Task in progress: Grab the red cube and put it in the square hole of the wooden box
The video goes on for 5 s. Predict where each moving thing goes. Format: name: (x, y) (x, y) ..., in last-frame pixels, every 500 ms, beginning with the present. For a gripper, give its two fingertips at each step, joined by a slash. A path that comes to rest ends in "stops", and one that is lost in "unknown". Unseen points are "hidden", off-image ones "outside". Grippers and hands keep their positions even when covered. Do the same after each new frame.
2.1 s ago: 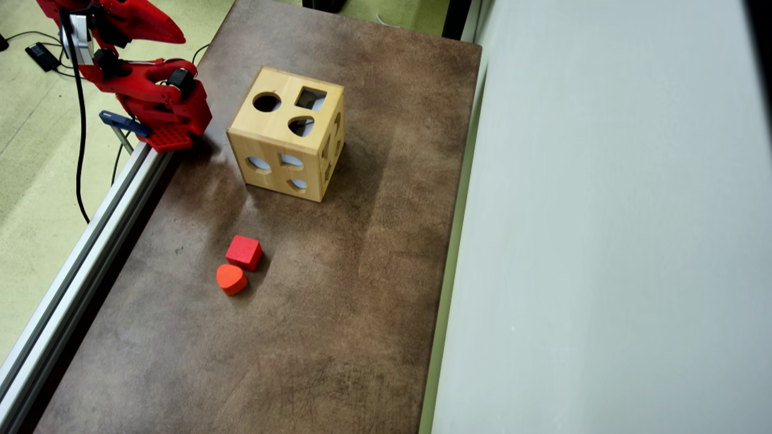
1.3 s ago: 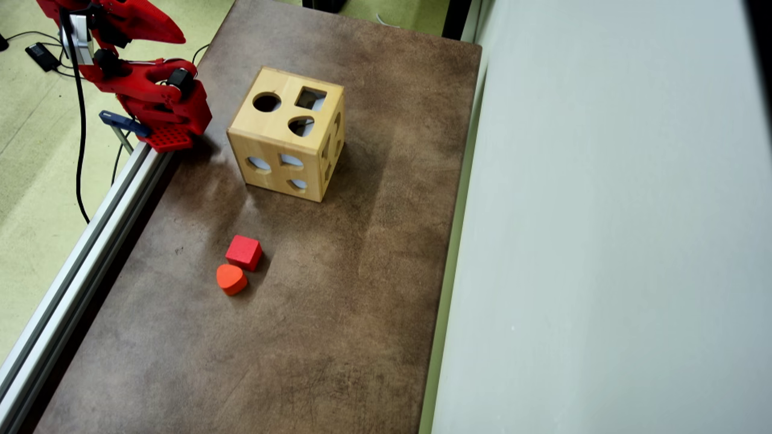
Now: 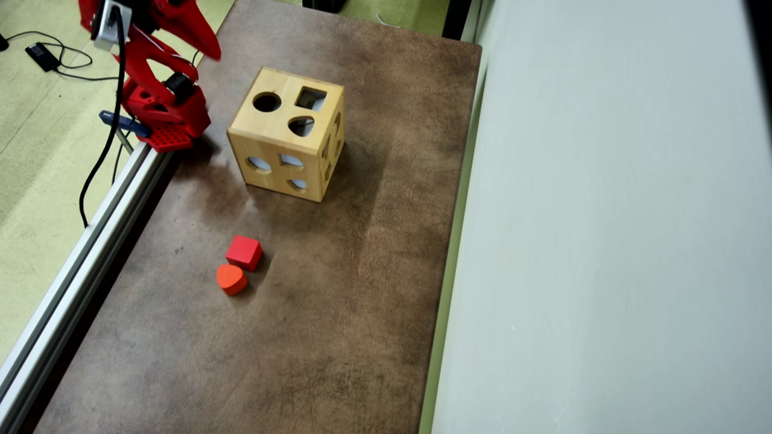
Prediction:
gripper: (230, 66)/(230, 66) (187, 169)/(187, 169) (208, 234)/(208, 235) (225, 245)/(225, 245) (233, 246)/(224, 264) (224, 240)/(210, 271) (232, 235)/(220, 266) (234, 234)/(223, 265) (236, 240)/(225, 270) (236, 241)/(230, 257) (238, 242)/(231, 257)

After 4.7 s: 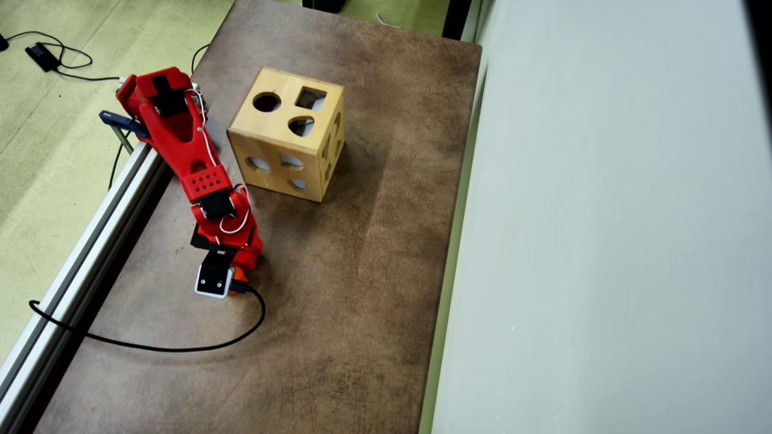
red cube: (245, 256) (249, 252) (259, 180) (270, 107) (287, 72) (298, 85) (303, 86) (305, 88) (306, 92) (306, 95) (309, 88)
gripper: (236, 241)/(230, 256) (245, 241)/(237, 256) (236, 183)/(220, 195) (261, 99)/(251, 112) (287, 65)/(281, 79) (293, 80)/(286, 94) (298, 80)/(291, 93) (299, 80)/(291, 93) (300, 86)/(292, 98) (301, 89)/(293, 101) (308, 78)/(299, 91)

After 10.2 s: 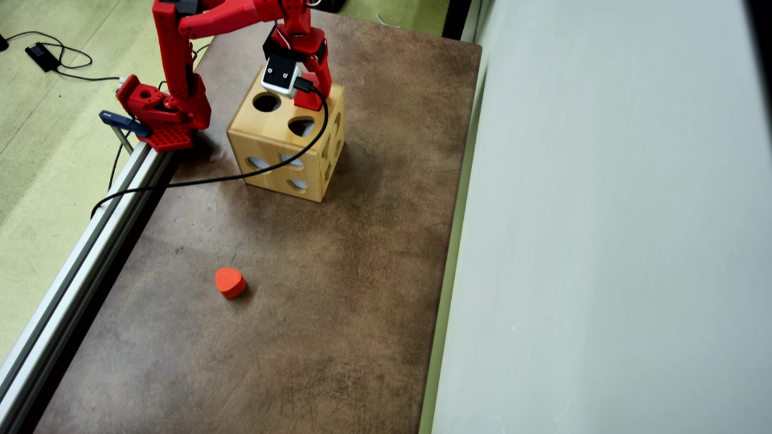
gripper: (304, 89)/(296, 101) (304, 89)/(293, 106) (300, 62)/(289, 82) outside/(234, 24) outside/(200, 8) outside/(144, 9) (164, 8)/(147, 33) (192, 42)/(174, 65) (193, 44)/(190, 47) stops

